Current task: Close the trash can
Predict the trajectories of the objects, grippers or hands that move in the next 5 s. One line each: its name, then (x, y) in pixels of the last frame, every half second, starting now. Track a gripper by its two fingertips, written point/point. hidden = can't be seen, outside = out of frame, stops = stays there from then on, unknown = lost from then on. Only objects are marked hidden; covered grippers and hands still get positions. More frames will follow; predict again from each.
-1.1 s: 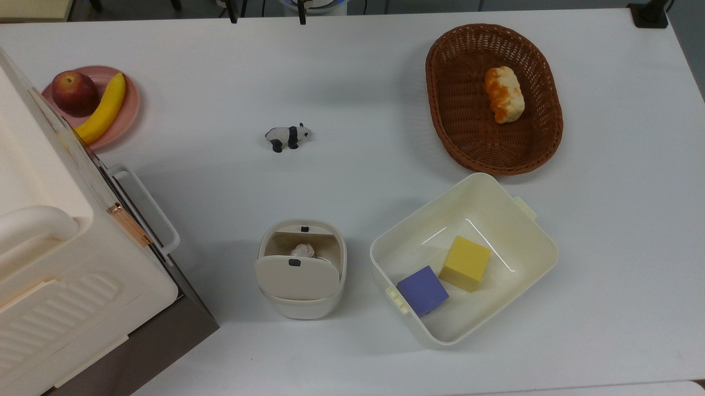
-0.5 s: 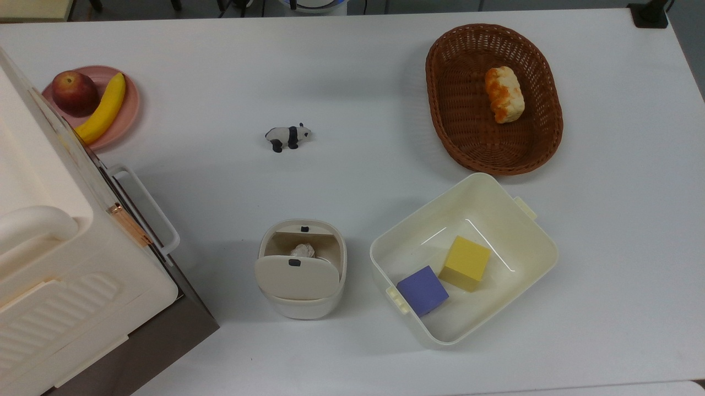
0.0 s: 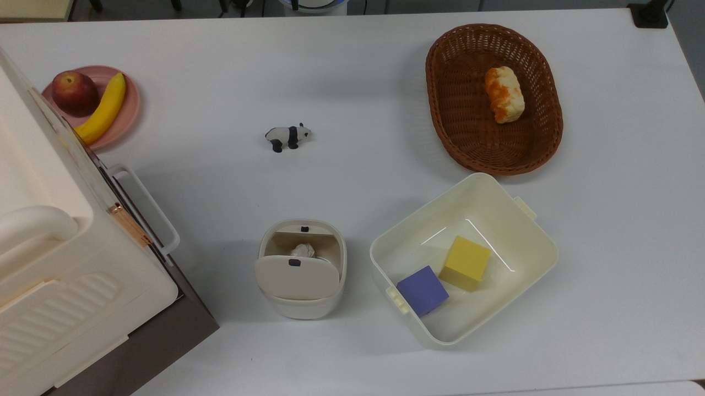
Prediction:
gripper: (230, 11)/(294, 9) (264, 46)/(287, 45) (282, 72)/(283, 72) (270, 143)/(270, 143) (254, 207)/(255, 207) (251, 252)/(252, 252) (253, 255)/(254, 255) (264, 261)/(264, 261) (265, 264)/(266, 264) stops

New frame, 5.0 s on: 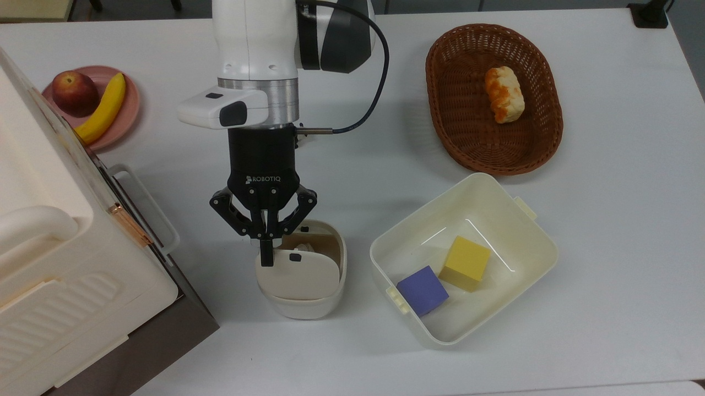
white trash can lid: (297, 275) (298, 271) (299, 264) stops
gripper: (268, 265)/(268, 265) (277, 258)/(278, 258) (284, 247)/(284, 247) (286, 234)/(287, 234) (288, 230)/(288, 230) (290, 234)/(291, 234) (290, 235)/(291, 235) (290, 235)/(291, 235) (284, 194)/(289, 194) (268, 97)/(311, 94) (239, 8)/(302, 9)

